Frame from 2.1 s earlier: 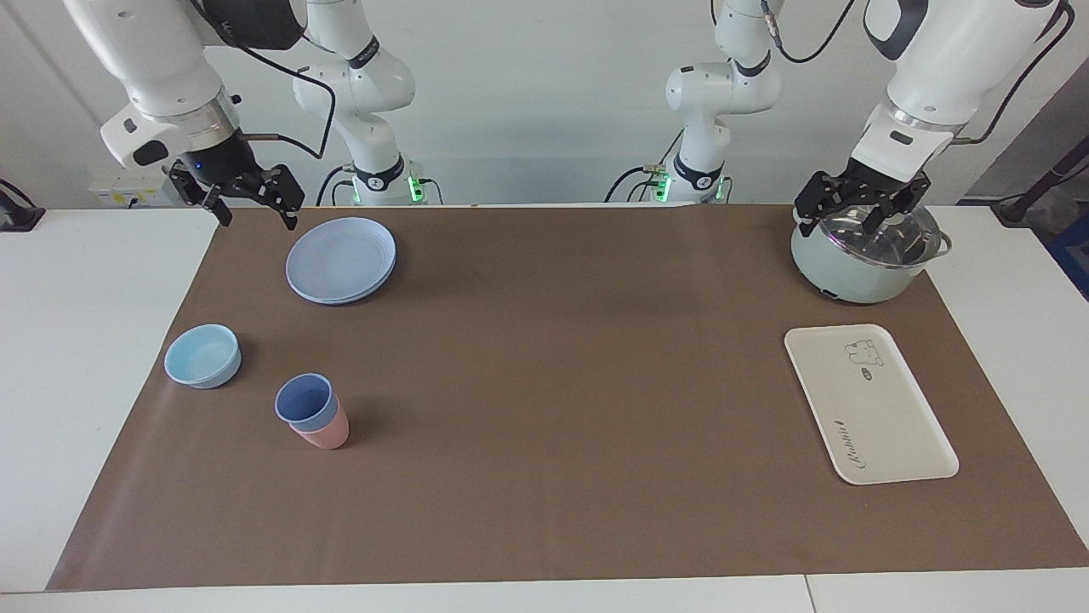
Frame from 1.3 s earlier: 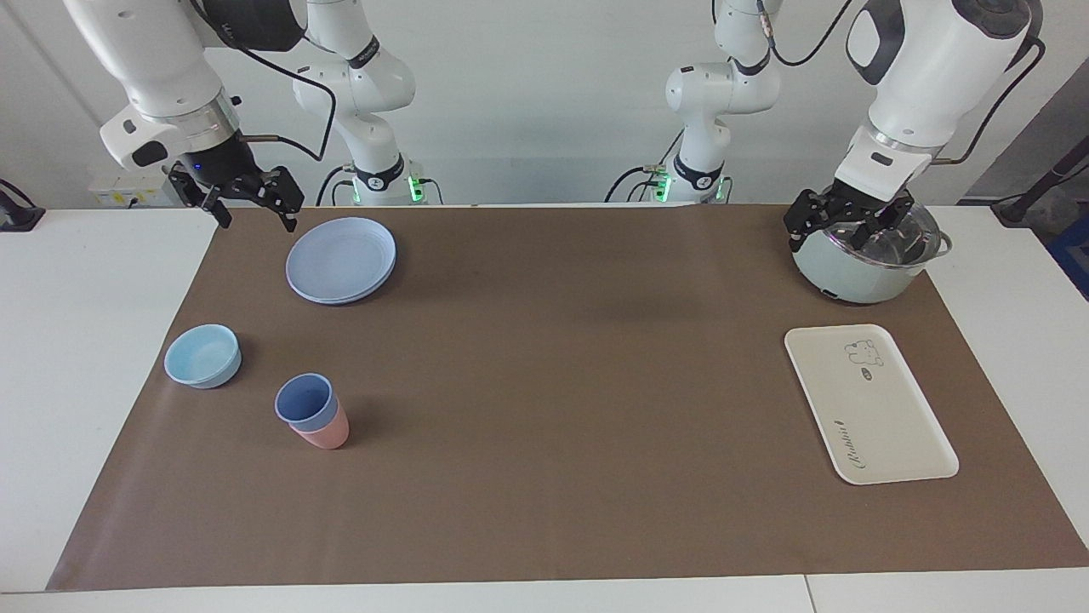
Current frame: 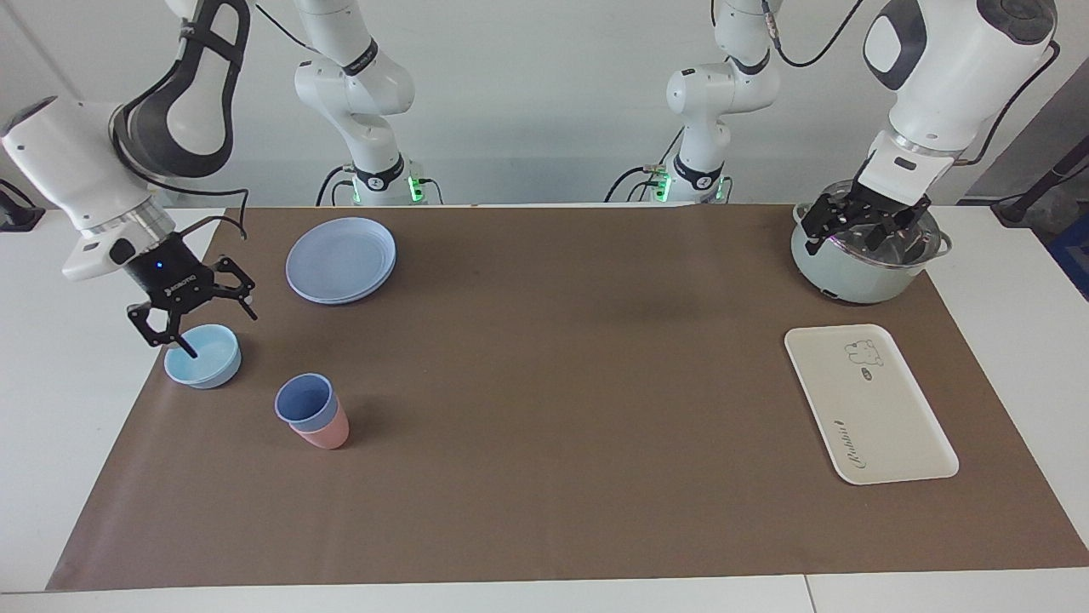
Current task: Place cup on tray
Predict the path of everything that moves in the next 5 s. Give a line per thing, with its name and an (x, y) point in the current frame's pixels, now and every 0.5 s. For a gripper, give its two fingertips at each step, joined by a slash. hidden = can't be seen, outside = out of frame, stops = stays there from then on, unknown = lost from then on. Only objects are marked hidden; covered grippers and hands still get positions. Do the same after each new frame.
blue cup: (311, 409) (311, 409) (311, 409) (311, 409) (311, 409) (311, 409) (312, 411) (336, 413) (394, 404) (462, 388) (521, 368)
pink cup: (316, 419) (316, 419) (316, 419) (316, 419) (316, 419) (316, 419) (319, 422) (343, 423) (396, 412) (458, 393) (512, 373)
robot's left gripper: (814, 250)/(869, 245) (813, 250)/(868, 246) (813, 251)/(869, 246) (814, 251)/(870, 247) (815, 252)/(870, 248) (817, 253)/(873, 249) (813, 253)/(869, 249) (807, 254)/(863, 252) (785, 253)/(835, 256) (673, 296)/(710, 297) (574, 334)/(608, 332)
robot's right gripper: (197, 355)/(253, 320) (240, 408)/(285, 368) (272, 427)/(311, 386) (290, 435)/(327, 393) (298, 439)/(336, 397) (303, 442)/(341, 400) (307, 443)/(341, 408) (319, 448)/(354, 412) (395, 434)/(432, 400) (437, 418)/(474, 387) (495, 394)/(530, 365)

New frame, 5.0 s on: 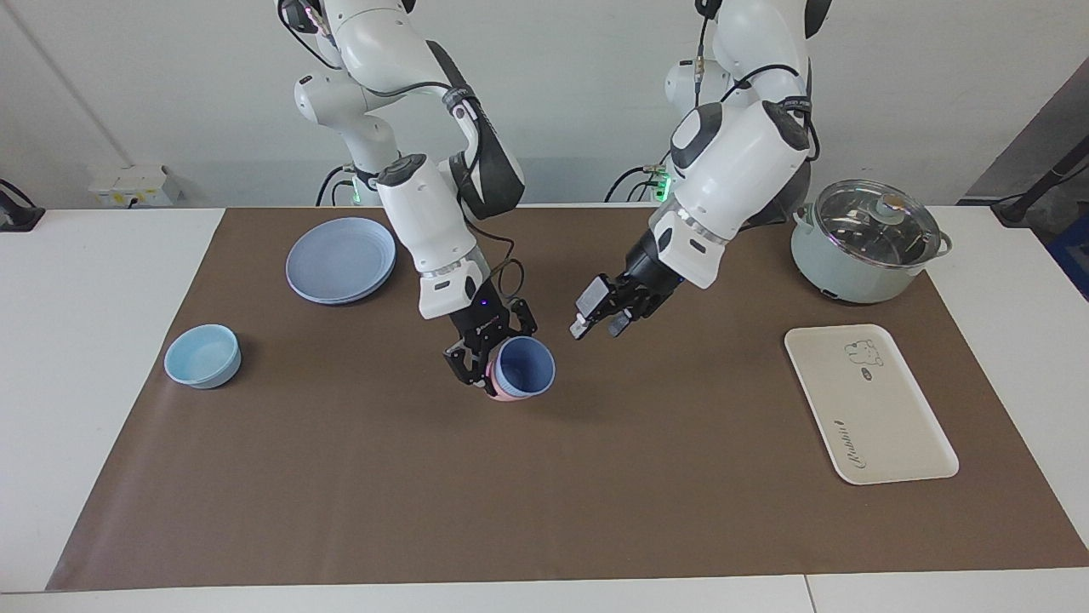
blue cup: (521, 368) (531, 366) (529, 364) (533, 363) (622, 373) (780, 392) (916, 395) (910, 383) (896, 384) stops
pink cup: (512, 373) (516, 371) (516, 371) (517, 369) (518, 370) (507, 379) (453, 408) (375, 419) (319, 415) (330, 422) (335, 413)
robot's left gripper: (577, 333)/(610, 332) (530, 364)/(565, 363) (540, 368)/(558, 368) (552, 367)/(554, 367) (604, 362)/(607, 361) (814, 389)/(817, 388) (959, 391)/(961, 390) (935, 379)/(937, 378) (919, 381)/(930, 378) (918, 372)/(960, 364) (891, 329)/(946, 327)
robot's right gripper: (495, 395)/(530, 365) (500, 391)/(534, 363) (500, 391)/(534, 363) (500, 391)/(533, 363) (517, 386)/(549, 358) (493, 397)/(528, 370) (428, 427)/(476, 403) (352, 442)/(396, 407) (308, 445)/(345, 405) (323, 450)/(356, 411) (328, 438)/(359, 401)

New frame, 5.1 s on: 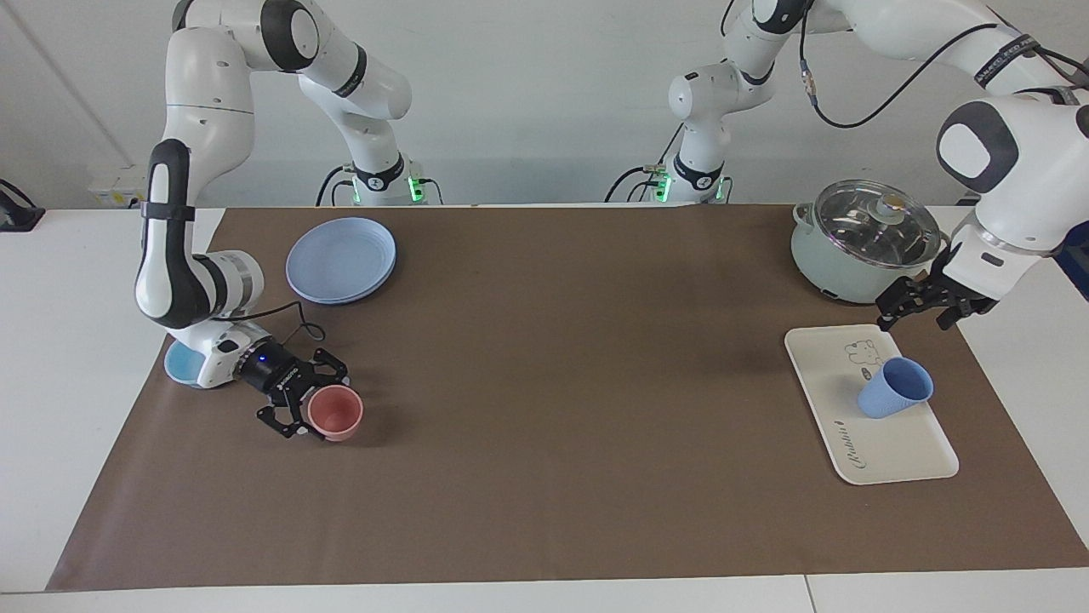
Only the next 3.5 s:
robot's left gripper: (884, 325)/(940, 323) (850, 279)/(912, 279) (811, 242)/(873, 242) (808, 241)/(867, 240) (808, 242)/(865, 243) (813, 248)/(871, 247) stops
robot's right gripper: (328, 438)/(359, 401) (324, 437)/(360, 395) (325, 434)/(361, 390) (296, 416)/(339, 368) (295, 400)/(350, 363) (269, 382)/(331, 360) (262, 326)/(325, 322) (239, 263)/(300, 269)

